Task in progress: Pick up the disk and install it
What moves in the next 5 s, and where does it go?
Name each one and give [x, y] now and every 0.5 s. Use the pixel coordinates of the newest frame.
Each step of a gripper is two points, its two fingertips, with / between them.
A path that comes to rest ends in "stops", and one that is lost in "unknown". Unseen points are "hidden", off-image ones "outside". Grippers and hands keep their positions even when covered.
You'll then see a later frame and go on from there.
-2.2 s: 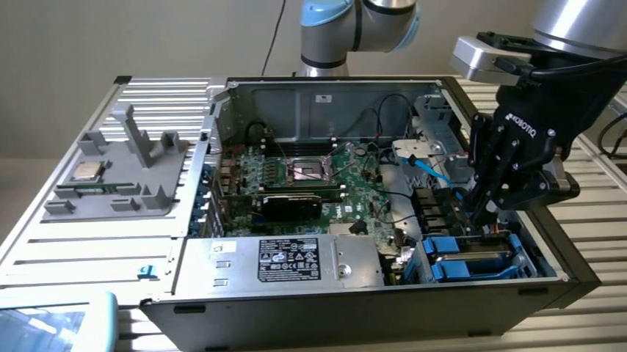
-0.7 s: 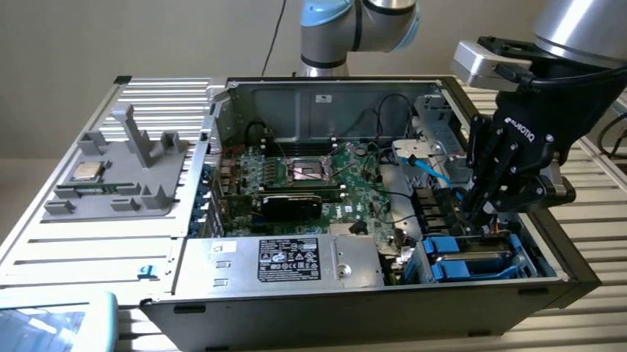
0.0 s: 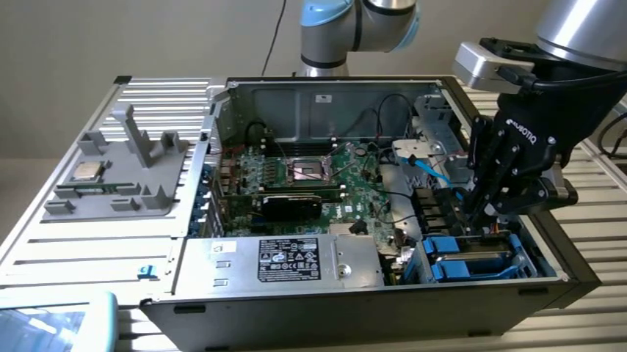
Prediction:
gripper: [474, 211]/[480, 221] [475, 213]/[477, 217] [475, 213]/[477, 217] [474, 213]/[477, 217] [474, 213]/[477, 217] [474, 213]/[476, 217] [473, 214]/[475, 218] [474, 216]/[476, 219] [473, 220]/[475, 224] [472, 224]/[474, 228] [472, 225]/[474, 229]

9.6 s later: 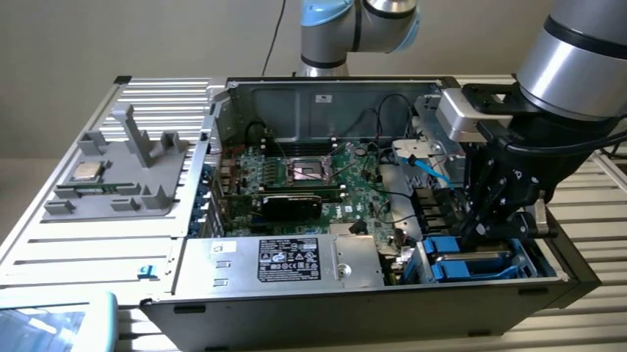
gripper: [472, 231]/[474, 234] [472, 231]/[473, 235] [471, 232]/[473, 236] [471, 232]/[473, 236] [471, 232]/[473, 236] [469, 224]/[478, 241] [477, 216]/[487, 235] [485, 210]/[496, 229] stops

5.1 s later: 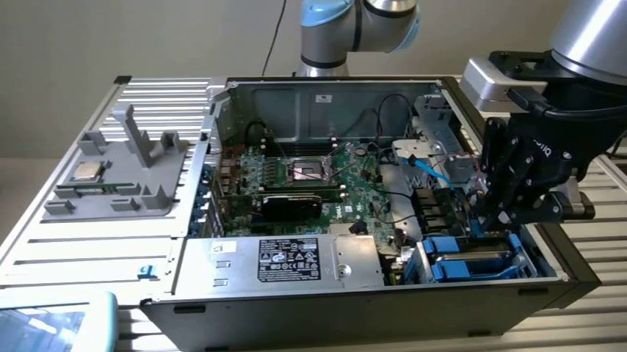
gripper: [487, 211]/[496, 227] [490, 218]/[491, 220] [489, 219]/[489, 220] [481, 222]/[481, 223] [478, 227]/[478, 227] [479, 229]/[479, 230] [483, 229]/[483, 229] stops

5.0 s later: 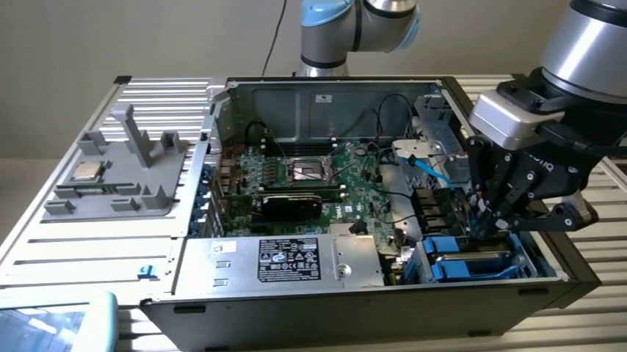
gripper: [487, 229]/[487, 229] [486, 228]/[486, 229] [485, 227]/[485, 227] [483, 224]/[484, 224] [482, 220]/[482, 221] [481, 216]/[482, 217] [483, 215]/[483, 215] stops

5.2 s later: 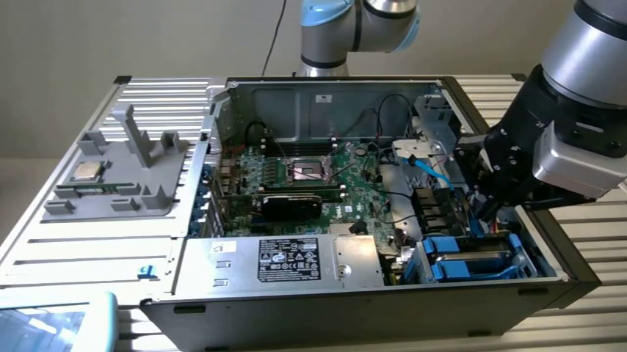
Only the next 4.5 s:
gripper: [484, 211]/[485, 211] [483, 210]/[484, 210] [482, 209]/[483, 209] [481, 207]/[481, 207] [480, 207]/[481, 207] [478, 208]/[479, 208] [480, 215]/[481, 216] [477, 219]/[478, 219] [476, 224]/[477, 224] [476, 227]/[477, 227]

